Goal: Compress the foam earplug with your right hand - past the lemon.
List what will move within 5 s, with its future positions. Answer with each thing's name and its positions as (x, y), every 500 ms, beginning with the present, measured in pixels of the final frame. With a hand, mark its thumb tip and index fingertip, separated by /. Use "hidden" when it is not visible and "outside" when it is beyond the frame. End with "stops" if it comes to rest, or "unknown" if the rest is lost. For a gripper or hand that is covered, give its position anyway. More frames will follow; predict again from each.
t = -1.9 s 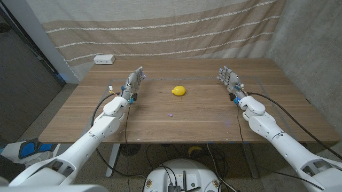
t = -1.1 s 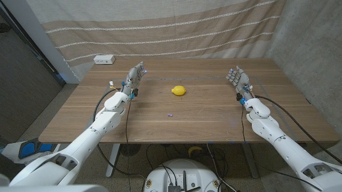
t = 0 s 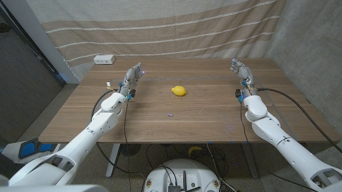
right hand: (235, 60)/(233, 62) (231, 59)/(229, 58) (227, 57)/(225, 55) (223, 57)/(221, 53) (218, 56)/(218, 53) (213, 57)/(213, 53) (207, 59)/(208, 55) (202, 62)/(203, 57) (196, 65)/(197, 59) (190, 69)/(191, 62) (186, 73)/(186, 65)

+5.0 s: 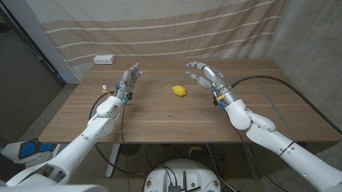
right hand: (186, 73)/(186, 65) (182, 76)/(182, 69) (179, 80)/(178, 72) (175, 84)/(176, 76) (172, 90)/(174, 80) (170, 93)/(172, 83) (169, 96)/(170, 87) (168, 99)/(169, 90) (167, 102)/(168, 93) (166, 105)/(168, 96) (166, 107)/(167, 99)

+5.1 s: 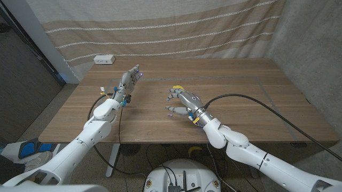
right hand: (166, 107)/(167, 100) (166, 109)/(167, 102) (166, 110)/(167, 105) (166, 113)/(167, 107) (166, 114)/(167, 108) (166, 115)/(168, 110) (166, 115)/(168, 111) (167, 116)/(169, 113) stops

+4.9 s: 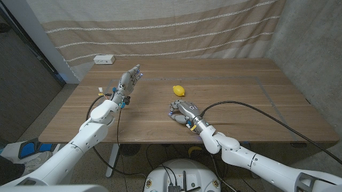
purple foam earplug: (170, 115) (171, 114) (173, 109) (175, 105) (178, 99) (182, 94) (185, 89) (189, 86) (193, 82) (197, 79) (202, 77)
right hand: (169, 115)/(170, 113) (169, 114)/(171, 112) (171, 110)/(173, 108) (174, 105)/(175, 103) (177, 99)/(179, 97) (181, 94)/(183, 92) (184, 89)/(186, 88) (188, 86)/(190, 84) (192, 82)/(194, 81) (196, 79)/(199, 78) (201, 76)/(202, 75)

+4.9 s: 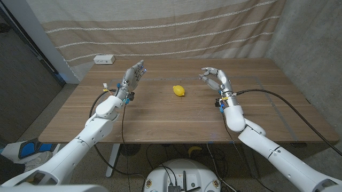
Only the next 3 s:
purple foam earplug: (201, 77) (204, 76) (207, 74) (210, 73) (204, 83) (199, 94) (194, 102)
right hand: (200, 76)/(202, 76) (203, 75)/(204, 74) (207, 75)/(207, 73) (211, 74)/(209, 72) (210, 72)/(209, 72) (209, 69)/(209, 71) (209, 67)/(209, 71)

